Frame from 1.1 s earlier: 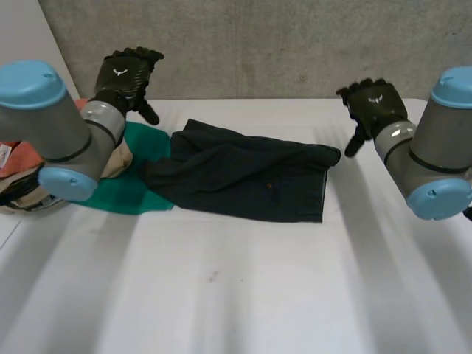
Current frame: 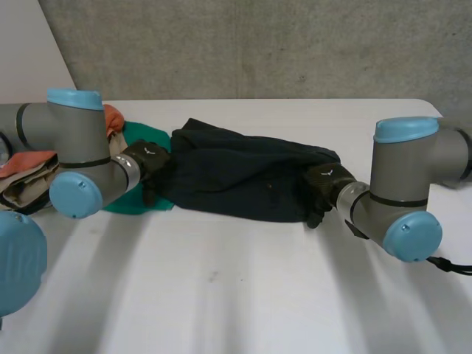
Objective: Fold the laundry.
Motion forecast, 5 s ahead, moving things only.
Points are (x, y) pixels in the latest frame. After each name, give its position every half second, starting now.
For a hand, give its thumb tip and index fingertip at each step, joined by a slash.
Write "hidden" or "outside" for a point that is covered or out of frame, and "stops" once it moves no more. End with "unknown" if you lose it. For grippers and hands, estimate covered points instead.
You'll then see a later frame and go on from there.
dark shorts: (245, 175) (244, 169) (244, 163) (237, 149) (229, 133) (221, 118) (252, 181) (257, 209) (254, 209) (240, 209) (239, 204)
left robot hand: (150, 204)/(170, 174) (152, 186)/(172, 162) (155, 168)/(174, 150) outside outside outside (131, 62)/(148, 28) (162, 131)/(174, 68) (185, 217)/(205, 165) (140, 177)/(152, 134) (139, 235)/(161, 186)
right robot hand: (311, 225)/(302, 192) (316, 206)/(305, 179) (321, 188)/(308, 166) outside outside outside (354, 73)/(347, 38) (336, 133)/(333, 61) (346, 249)/(321, 185) (344, 251)/(317, 189) (339, 251)/(314, 206)

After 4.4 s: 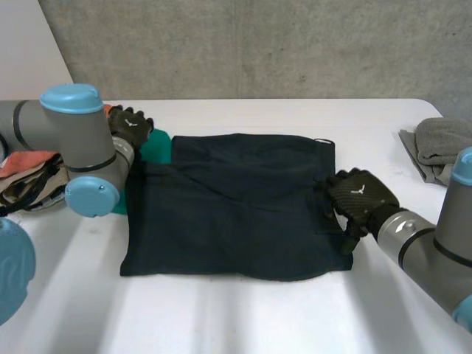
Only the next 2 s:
dark shorts: (240, 209) (239, 205) (238, 200) (252, 227) (265, 254)
left robot hand: (140, 165)/(150, 123) (139, 223)/(159, 175) (138, 281)/(168, 227) (133, 315)/(171, 268) (128, 336)/(172, 299)
right robot hand: (345, 251)/(317, 186) (340, 251)/(314, 203) (334, 250)/(312, 220) (361, 281)/(333, 253) (389, 313)/(355, 282)

